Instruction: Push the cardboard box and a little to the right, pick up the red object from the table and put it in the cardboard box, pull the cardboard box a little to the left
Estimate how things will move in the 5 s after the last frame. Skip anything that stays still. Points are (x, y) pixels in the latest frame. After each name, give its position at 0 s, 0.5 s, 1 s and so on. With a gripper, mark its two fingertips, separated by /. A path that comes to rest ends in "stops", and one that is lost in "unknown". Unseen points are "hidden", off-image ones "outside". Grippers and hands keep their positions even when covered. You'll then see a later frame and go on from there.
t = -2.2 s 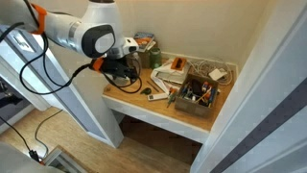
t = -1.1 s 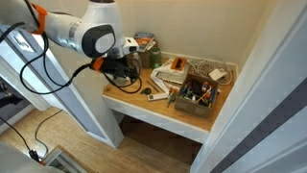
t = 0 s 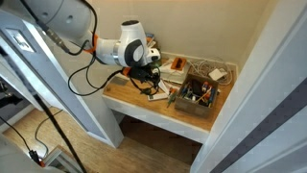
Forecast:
cardboard box of tools: (197, 95) (197, 95) (197, 95) (197, 95) (197, 95) (197, 95) (200, 95) (203, 94) stops
gripper: (156, 87)/(143, 83) (162, 88)/(150, 84) (170, 91)/(159, 87) (171, 91)/(159, 87) (174, 96)/(164, 93) (176, 95)/(170, 93) (181, 95)/(175, 94) (184, 97)/(177, 95) (181, 98)/(174, 96) stops

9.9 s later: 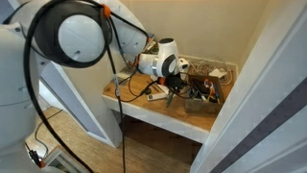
small red object: (174, 93) (181, 84) (194, 81) (202, 85) hidden hidden hidden (206, 93) stops
gripper: (179, 92)/(176, 91) (183, 83)/(179, 82) (199, 79)/(195, 79) (211, 86)/(206, 85) (214, 89)/(209, 89) (217, 93)/(213, 92) (218, 94)/(211, 93) (221, 90)/(206, 89) (219, 81)/(203, 81) (205, 85)/(189, 85) (196, 89)/(181, 88)

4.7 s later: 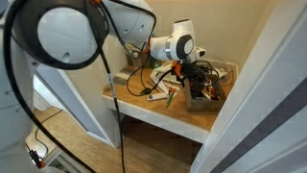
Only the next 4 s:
gripper: (201, 87)/(185, 87) (195, 91)/(180, 89) (192, 94)/(177, 91) (189, 95)/(175, 91) (185, 94)/(171, 90) (184, 92)/(170, 88) (187, 83)/(173, 79) (180, 76)/(167, 72) (174, 70)/(159, 66)

